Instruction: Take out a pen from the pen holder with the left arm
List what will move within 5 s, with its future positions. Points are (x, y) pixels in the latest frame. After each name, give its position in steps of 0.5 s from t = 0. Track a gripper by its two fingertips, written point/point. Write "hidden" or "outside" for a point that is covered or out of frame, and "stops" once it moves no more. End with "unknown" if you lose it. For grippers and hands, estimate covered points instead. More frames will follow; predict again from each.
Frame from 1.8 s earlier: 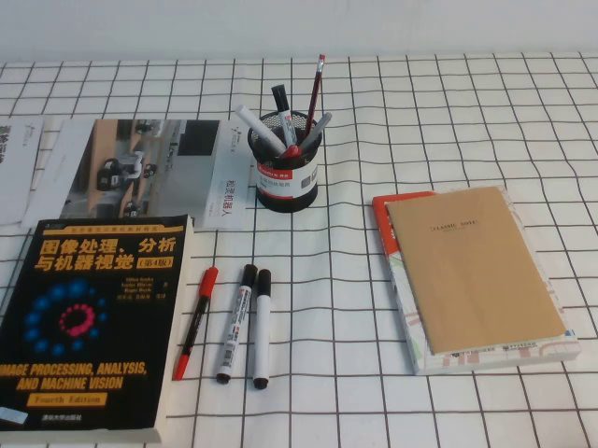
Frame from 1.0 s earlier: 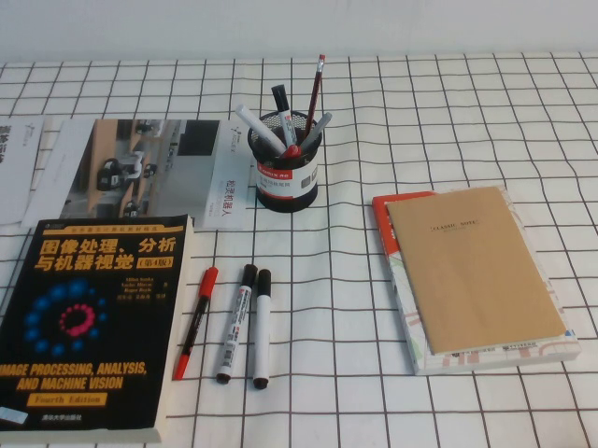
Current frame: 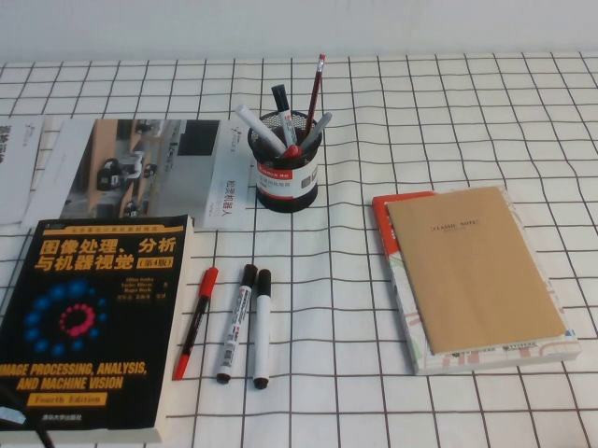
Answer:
white marker pen: (271, 140) (271, 140) (271, 140) (271, 140) (271, 140) (271, 140) (274, 140) (271, 139) (243, 79) (213, 50) (202, 205)
black robot gripper: outside outside (155, 158)/(168, 166) (188, 132)/(204, 151) (221, 106)/(239, 136) (247, 103)/(261, 138) (255, 103)/(268, 135) (252, 107)/(260, 128) (228, 54)/(238, 65) (203, 27)/(216, 30) (196, 160)/(211, 163)

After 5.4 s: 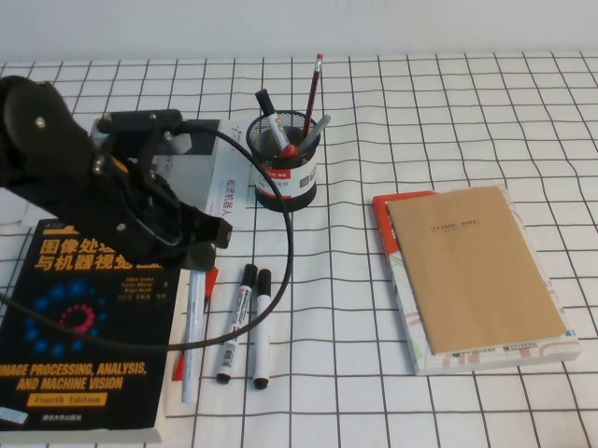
white marker pen: (193, 329) (203, 330) (214, 331) (220, 332) stops
black robot gripper: (191, 267)/(207, 269) (202, 273)/(223, 275) (214, 279)/(238, 281) (186, 272)/(211, 274) (101, 244)/(119, 247) (33, 222)/(45, 225) outside outside outside outside outside

